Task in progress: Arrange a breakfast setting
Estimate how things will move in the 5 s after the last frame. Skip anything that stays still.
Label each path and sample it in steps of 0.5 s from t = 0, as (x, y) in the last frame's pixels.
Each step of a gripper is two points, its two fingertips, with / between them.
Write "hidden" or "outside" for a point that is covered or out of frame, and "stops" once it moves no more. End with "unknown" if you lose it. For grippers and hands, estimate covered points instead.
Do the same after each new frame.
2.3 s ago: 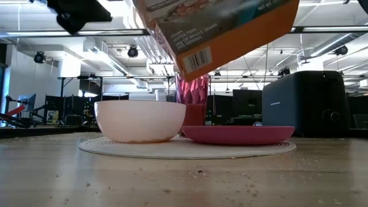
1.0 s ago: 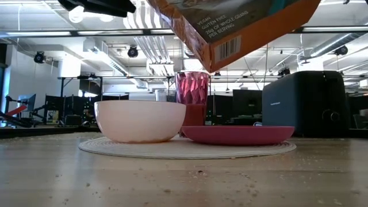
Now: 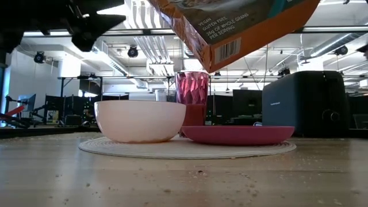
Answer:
orange cereal bag: (225, 9) (228, 10) (230, 11) (233, 12) (235, 12) (237, 12) (237, 12) (236, 12) (236, 12) (224, 14) (192, 15)
robot's left gripper: (125, 16)/(123, 2) outside (152, 1)/outside outside (158, 2)/outside outside outside outside outside outside outside

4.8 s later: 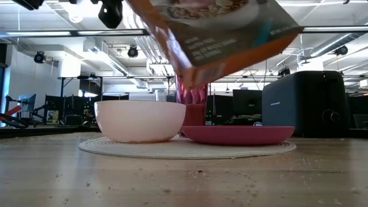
orange cereal bag: (207, 17) (170, 12) (131, 30) (112, 29) (101, 43) (90, 71) (81, 81) (72, 87) stops
robot's left gripper: outside outside outside outside (77, 8)/(77, 8) (77, 39)/(77, 39) (66, 58)/(66, 58) (62, 60)/(69, 60) (67, 37)/(77, 36) (67, 17)/(77, 13) (81, 14)/(88, 9)

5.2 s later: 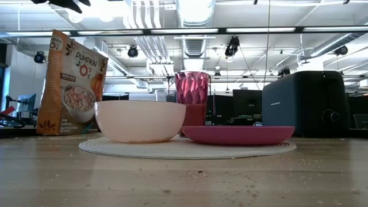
robot's left gripper: (83, 13)/(91, 8) outside (101, 20)/(104, 10) outside outside outside outside outside outside stops
robot's right gripper: outside outside outside outside (265, 14)/(265, 28) (280, 39)/(280, 54) (256, 42)/(259, 49) (277, 57)/(287, 58) (276, 73)/(286, 71) (276, 82)/(284, 80) (279, 78)/(281, 78)

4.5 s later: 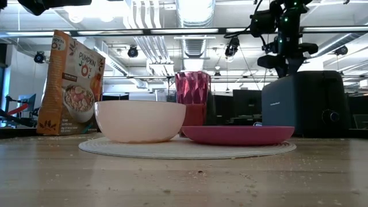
brown bagel half: hidden hidden (283, 63) (266, 64) (248, 81) (238, 106) hidden hidden hidden hidden hidden
robot's right gripper: (276, 82)/(284, 80) (279, 78)/(281, 78) (278, 54)/(280, 54) (264, 33)/(265, 35) (237, 57)/(238, 61) (224, 92)/(225, 96) (228, 57)/(233, 68) (334, 20)/(346, 33) outside outside outside

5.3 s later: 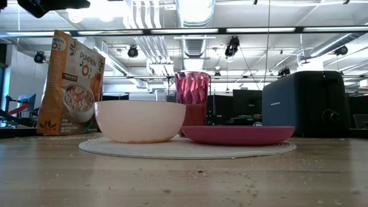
reddish fruit: hidden hidden hidden hidden (258, 12) (254, 40) (265, 61) (256, 59) (247, 63) (238, 70) (232, 78)
robot's right gripper: outside outside outside outside outside (244, 29)/(251, 34) (258, 55)/(265, 59) (249, 53)/(250, 51) (247, 60)/(240, 55) (240, 70)/(232, 65) (233, 83)/(225, 78)

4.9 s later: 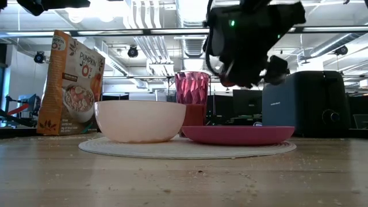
reddish fruit: (232, 75) (231, 90) (232, 105) (233, 112) (233, 116) (232, 119) (231, 122) stops
robot's right gripper: (235, 81)/(226, 77) (234, 96)/(225, 90) (236, 109)/(227, 103) (237, 118)/(227, 113) (236, 118)/(226, 113) (236, 128)/(224, 120) (234, 125)/(222, 115) (229, 100)/(223, 88) (233, 71)/(236, 66) (245, 58)/(249, 61) (258, 70)/(259, 74)

